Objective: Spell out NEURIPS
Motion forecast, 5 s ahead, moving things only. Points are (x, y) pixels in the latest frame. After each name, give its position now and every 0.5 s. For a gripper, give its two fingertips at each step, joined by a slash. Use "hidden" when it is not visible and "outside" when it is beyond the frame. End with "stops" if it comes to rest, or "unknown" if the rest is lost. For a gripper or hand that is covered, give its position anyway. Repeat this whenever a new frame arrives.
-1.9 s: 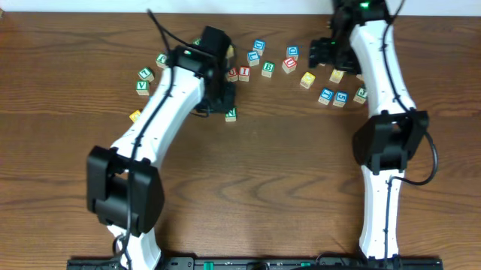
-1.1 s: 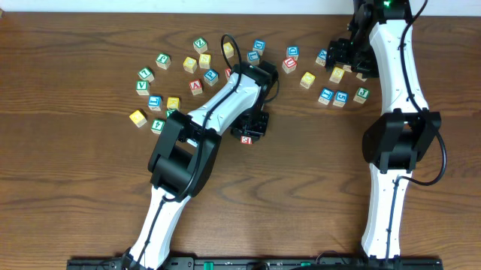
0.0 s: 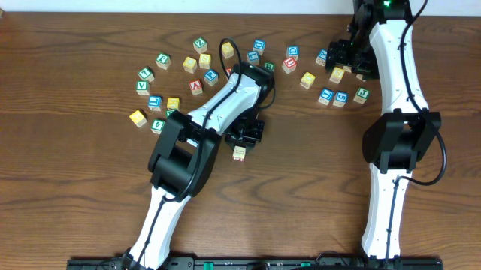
red E letter block: (239, 153) (235, 125) (239, 154) (241, 169) (242, 173) (244, 175) (246, 173) (247, 173) (247, 173) (247, 173) hidden
robot's left gripper: (235, 149)/(244, 151) (231, 119)/(241, 120) (240, 152)/(250, 155) (234, 177)/(244, 180) (238, 176)/(247, 179) (240, 166)/(258, 172) (223, 113)/(243, 117) (134, 50)/(161, 46) (80, 59)/(105, 49) (77, 60)/(102, 49) (74, 61)/(100, 50)
robot's right gripper: (329, 70)/(361, 77) (330, 72)/(362, 78) (330, 73)/(362, 79) (330, 73)/(362, 79) (329, 73)/(362, 79) (326, 73)/(359, 78) (324, 73)/(356, 77) (277, 90)/(305, 85) (232, 136)/(245, 126) (239, 172)/(239, 172) (237, 172)/(237, 172)

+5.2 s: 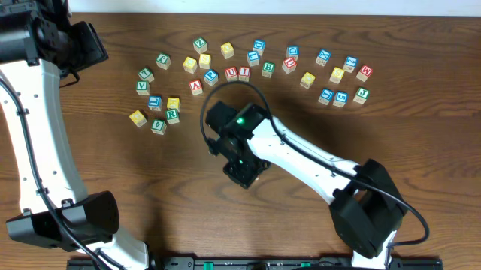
robot's right gripper: (245, 180)/(245, 180) (249, 187)/(249, 187) (254, 185)/(254, 185) (259, 158)/(259, 158) (258, 125)/(258, 125) (258, 100)/(258, 100) (286, 103)/(286, 103) (277, 119)/(277, 119) (268, 125)/(268, 125) (257, 127)/(257, 127) (249, 121)/(249, 121)

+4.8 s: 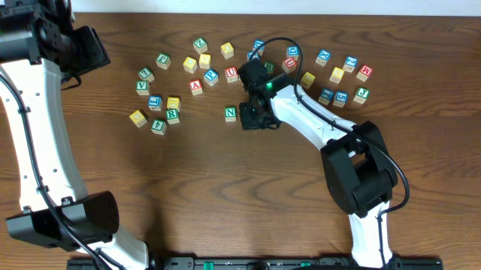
robot's left gripper: (77, 66)/(102, 56) (77, 66)/(102, 56) (77, 66)/(102, 56) (105, 69)/(128, 60) (140, 67)/(162, 62) (141, 68)/(162, 63) stops
robot's right gripper: (252, 123)/(252, 123) (246, 119)/(246, 119) (242, 114)/(242, 114) (249, 93)/(249, 93) (248, 99)/(248, 99) (243, 100)/(243, 100) (244, 105)/(244, 105) (237, 94)/(237, 94) (224, 102)/(224, 102) (228, 107)/(228, 107) (230, 105)/(230, 105)

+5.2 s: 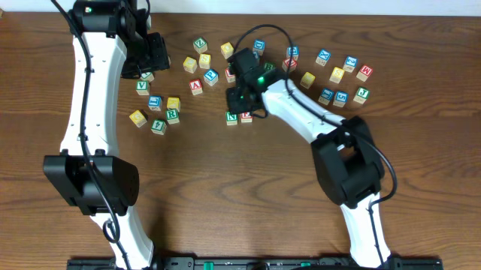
red E letter block: (247, 116) (247, 116) (245, 116) (244, 116) hidden (238, 119) (236, 119) (235, 119) hidden hidden hidden
robot's left gripper: (144, 69)/(165, 64) (148, 77)/(167, 72) (149, 80)/(168, 75) (157, 77)/(177, 73) (157, 76)/(177, 72) (157, 76)/(177, 72) (157, 74)/(176, 70) (137, 64)/(160, 60) (92, 59)/(116, 53) (83, 62)/(107, 55) (85, 66)/(109, 59)
robot's right gripper: (238, 104)/(238, 104) (264, 103)/(264, 103) (254, 112)/(254, 112) (249, 116)/(249, 116) (246, 121)/(246, 121) (244, 123)/(244, 123) (243, 124)/(243, 124) (245, 112)/(245, 112) (228, 124)/(228, 124) (233, 131)/(233, 131) (235, 130)/(235, 130)

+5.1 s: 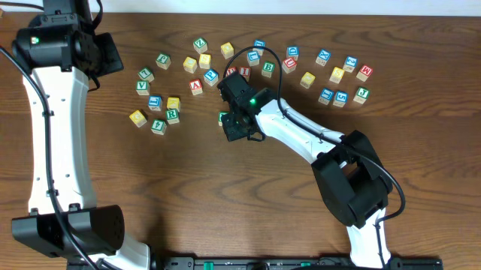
robot's left gripper: (85, 66)/(109, 59) (85, 66)/(109, 59) (85, 66)/(109, 59) (85, 66)/(109, 60) (91, 66)/(115, 59) (94, 67)/(117, 58) (94, 66)/(117, 57) (104, 70)/(126, 62) stops
robot's right gripper: (235, 129)/(235, 129) (235, 127)/(235, 127) (235, 127)/(235, 127) (246, 91)/(249, 91) (278, 83)/(282, 83) (277, 84)/(286, 84) (270, 52)/(301, 56) (265, 46)/(295, 60) (277, 49)/(299, 64) (278, 53)/(298, 68) (284, 57)/(300, 68)

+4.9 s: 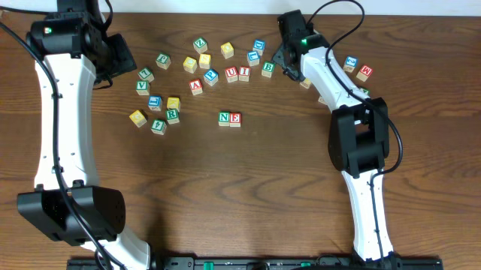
red U letter block: hidden hidden hidden hidden hidden hidden (280, 93) (269, 103) (258, 113) (251, 119) hidden
robot's right gripper: (283, 57)/(299, 69) (287, 63)/(300, 71) (284, 68)/(298, 73) (284, 66)/(298, 70) (286, 62)/(296, 65) (288, 71)/(296, 73) (274, 97)/(283, 98) (253, 118)/(263, 117) (246, 125)/(256, 124) stops

